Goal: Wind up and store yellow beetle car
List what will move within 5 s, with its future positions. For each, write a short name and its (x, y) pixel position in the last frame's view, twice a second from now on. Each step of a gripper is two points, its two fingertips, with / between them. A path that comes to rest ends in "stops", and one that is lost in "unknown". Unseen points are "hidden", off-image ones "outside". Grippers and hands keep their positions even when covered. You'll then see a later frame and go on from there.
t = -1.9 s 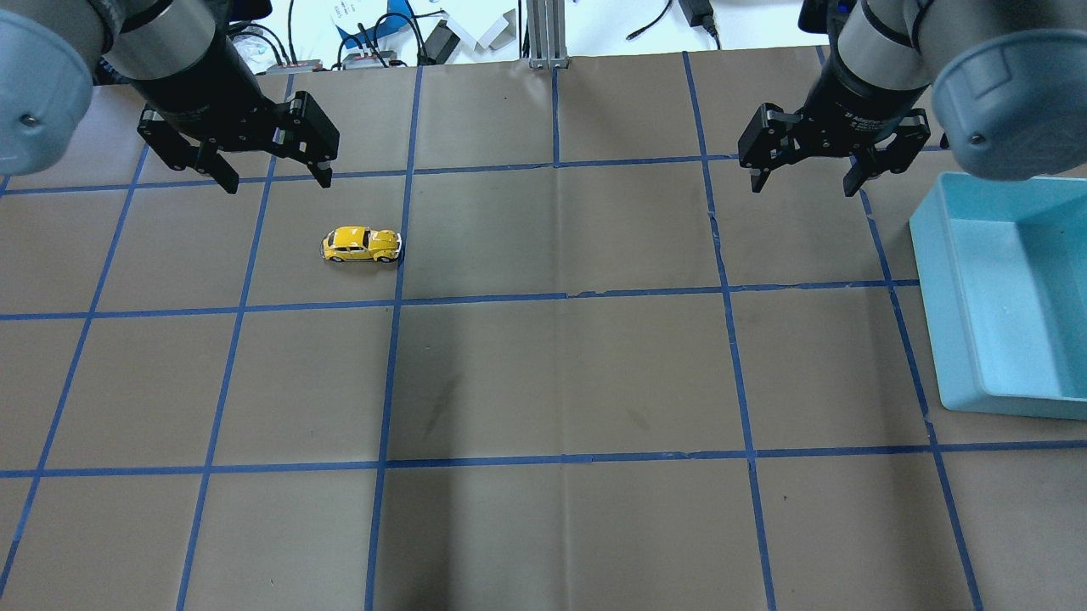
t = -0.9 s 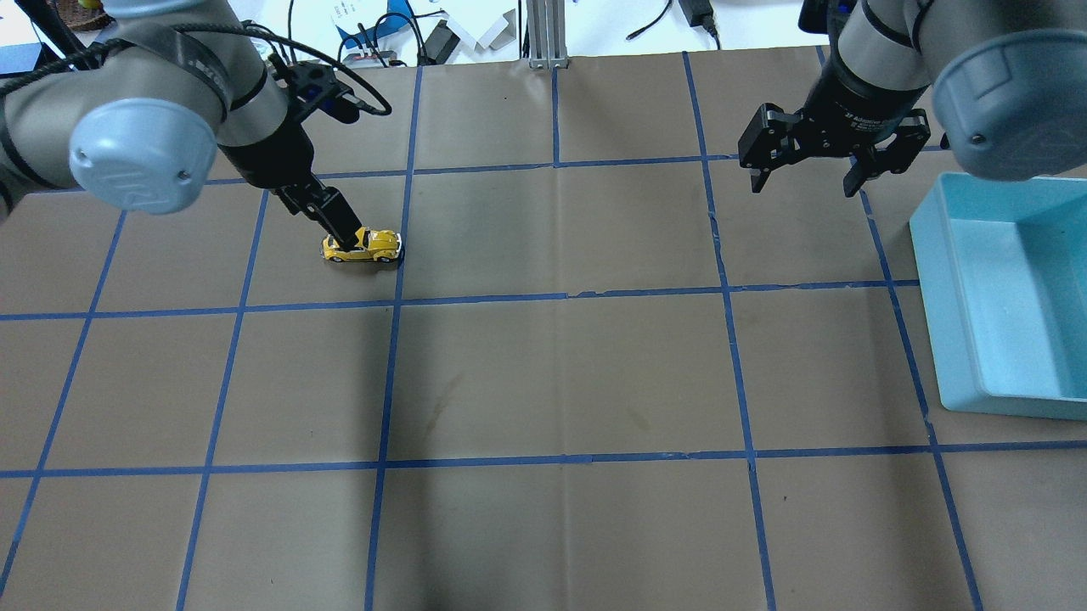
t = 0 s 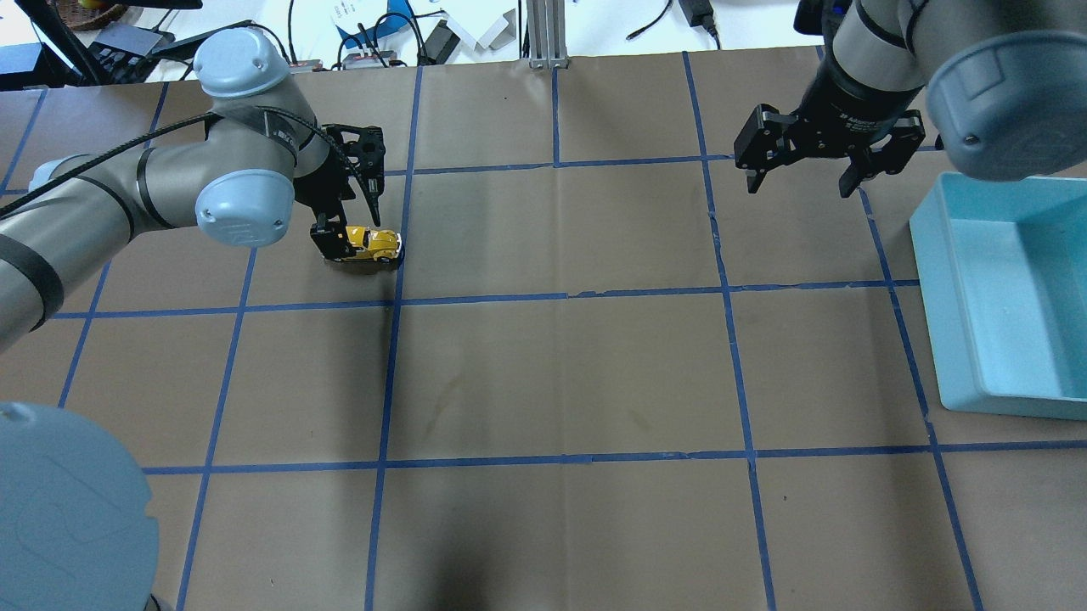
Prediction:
yellow beetle toy car: (362, 246) (362, 246) (362, 246) (362, 246) (362, 246) (362, 234) (364, 225) (370, 223) (372, 229) (369, 234) (362, 236)
robot's left gripper: (346, 199)/(347, 251) (354, 207)/(350, 257) (350, 210)/(348, 258) (351, 211)/(349, 256) (351, 214)/(349, 255) (350, 220)/(349, 245) (348, 204)/(348, 226) (357, 206)/(358, 228) (358, 211)/(359, 233) (358, 216)/(358, 238) (349, 217)/(349, 239)

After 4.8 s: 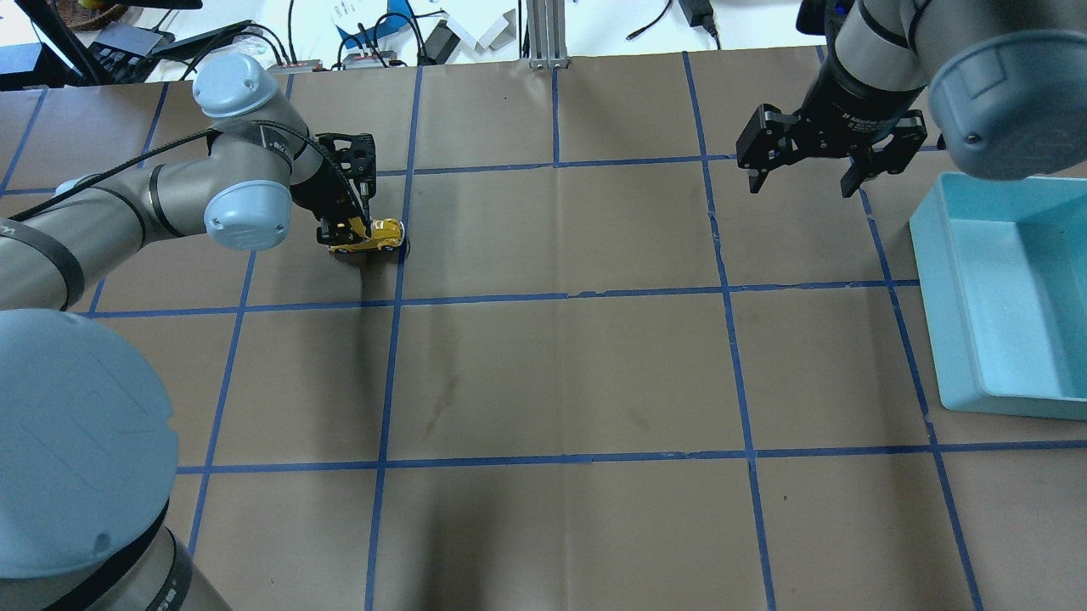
yellow beetle toy car: (365, 236) (358, 236) (355, 237) (352, 237) (349, 238) (342, 239) (335, 239) (327, 239) (319, 240) stops
robot's left gripper: (354, 217)/(354, 239) (346, 218)/(346, 240) (342, 220)/(342, 241) (338, 220)/(339, 241) (337, 220)/(338, 241) (337, 220)/(337, 241) (323, 221)/(324, 242) (317, 222)/(318, 243) (307, 224)/(307, 245) stops

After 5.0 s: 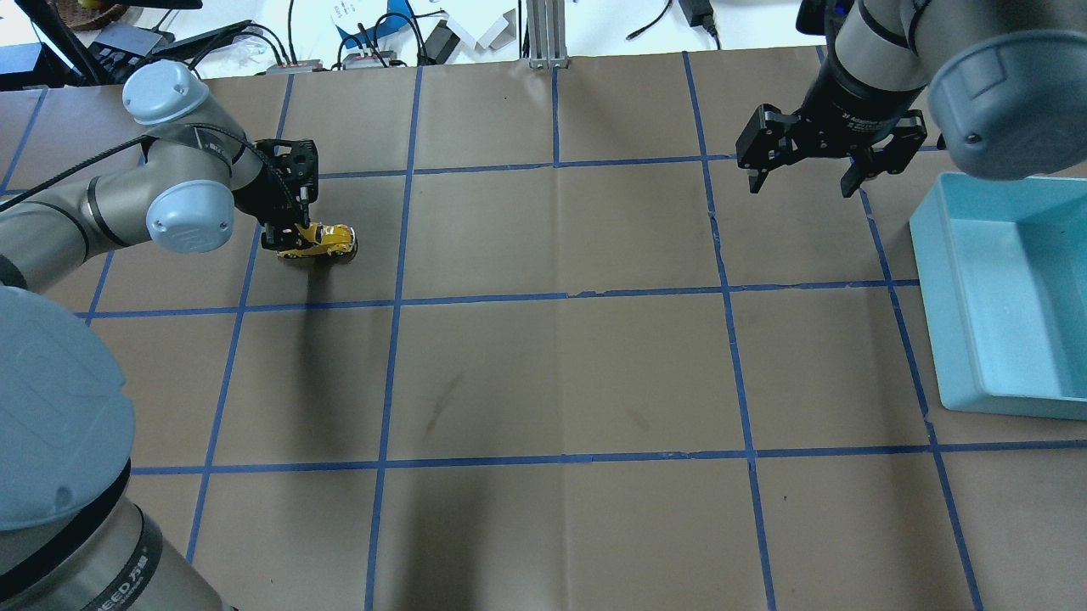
yellow beetle toy car: (316, 241) (307, 242) (299, 243) (295, 243) (293, 243) (289, 243) (285, 244) (280, 244) stops
robot's left gripper: (303, 224)/(303, 245) (301, 224)/(299, 246) (287, 226)/(286, 247) (284, 226)/(284, 247) (280, 227)/(279, 248) (278, 227)/(277, 248) (274, 228)/(272, 249) (269, 228)/(267, 249) (268, 228)/(266, 249) (266, 228)/(264, 250) (259, 229)/(257, 251)

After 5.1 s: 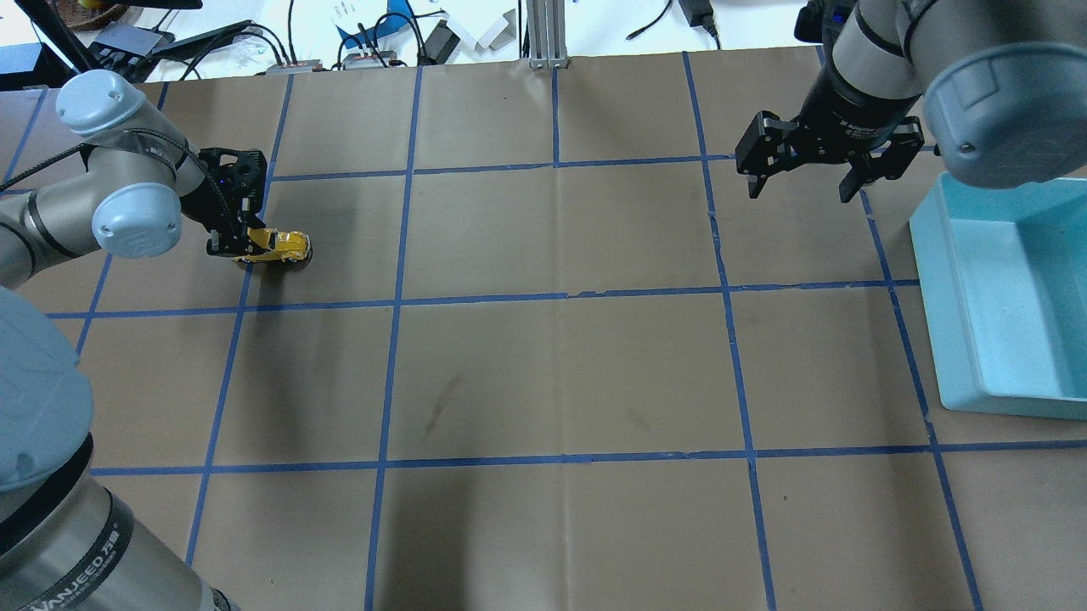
yellow beetle toy car: (272, 246) (282, 246) (338, 248) (445, 246) (582, 245) (742, 241) (870, 236) stops
robot's left gripper: (259, 230)/(257, 251) (258, 225)/(254, 257) (251, 203)/(254, 251) (269, 186)/(305, 227) (258, 171)/(334, 184) (245, 168)/(331, 158) (245, 175)/(332, 164) stops
robot's right gripper: (756, 191)/(839, 195) (756, 191)/(839, 196) (756, 190)/(839, 195) (755, 191)/(839, 195) (755, 191)/(839, 195) (755, 191)/(839, 195) (755, 191)/(839, 195) (766, 193)/(848, 191) (822, 182)/(895, 164) (841, 176)/(891, 134) (876, 207)/(899, 159)

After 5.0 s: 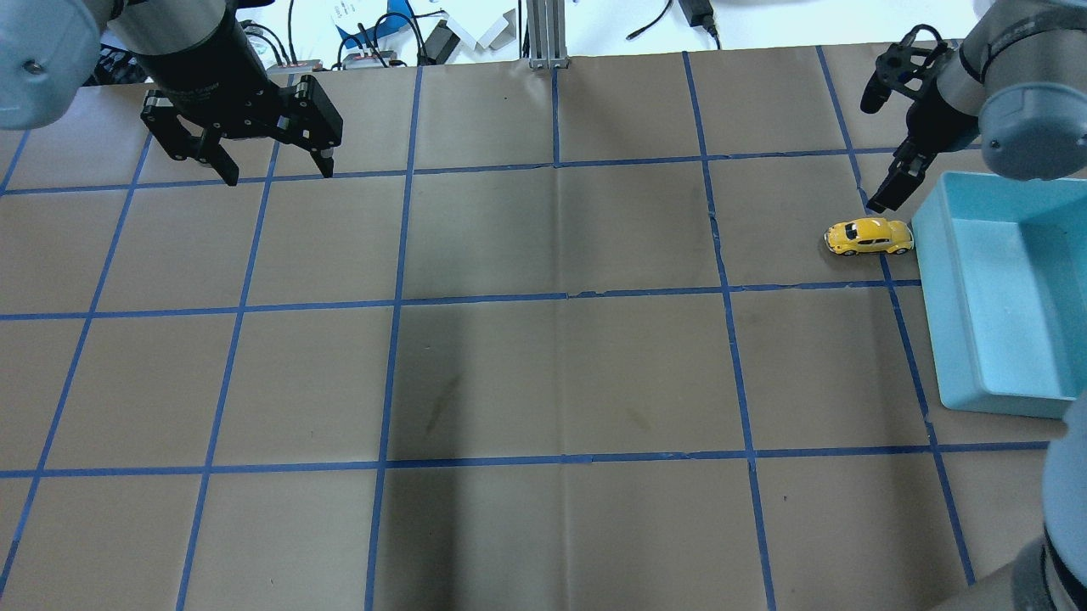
yellow beetle toy car: (870, 236) (870, 236) (870, 236) (869, 237) (867, 238) (867, 237) (879, 198) (892, 159) (966, 145) (1017, 201) (1046, 247)
robot's left gripper: (239, 176)/(325, 168) (239, 175)/(326, 169) (238, 175)/(325, 168) (237, 175)/(324, 168) (237, 174)/(323, 168) (237, 174)/(324, 168) (237, 184)/(323, 178) (233, 203)/(321, 198) (228, 200)/(315, 194) stops
robot's right gripper: (875, 205)/(902, 158) (852, 231)/(865, 182) (858, 237)/(868, 188) (867, 248)/(873, 199) (865, 258)/(871, 210) (863, 252)/(868, 222) (870, 228)/(875, 203) (886, 166)/(896, 139) (956, 143)/(980, 120) (1009, 194)/(1042, 189) (1022, 244)/(1057, 247)

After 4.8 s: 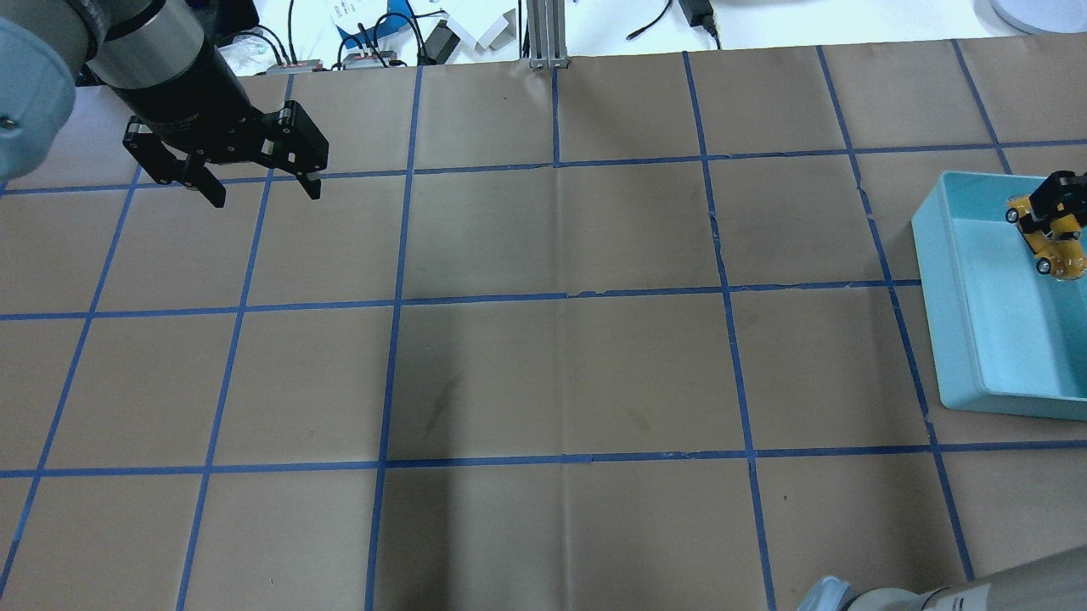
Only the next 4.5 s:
yellow beetle toy car: (1048, 236) (1043, 266) (1038, 295) (1033, 316) (1026, 325) stops
robot's right gripper: (1029, 225)/(1064, 225) (1007, 269)/(1042, 272) (1021, 294)/(1055, 299) (1019, 304)/(1053, 310) (1015, 305)/(1063, 314) (1050, 255)/outside (1028, 186)/outside (886, 164)/(972, 179) (773, 174)/(857, 190) (742, 187)/(827, 200)

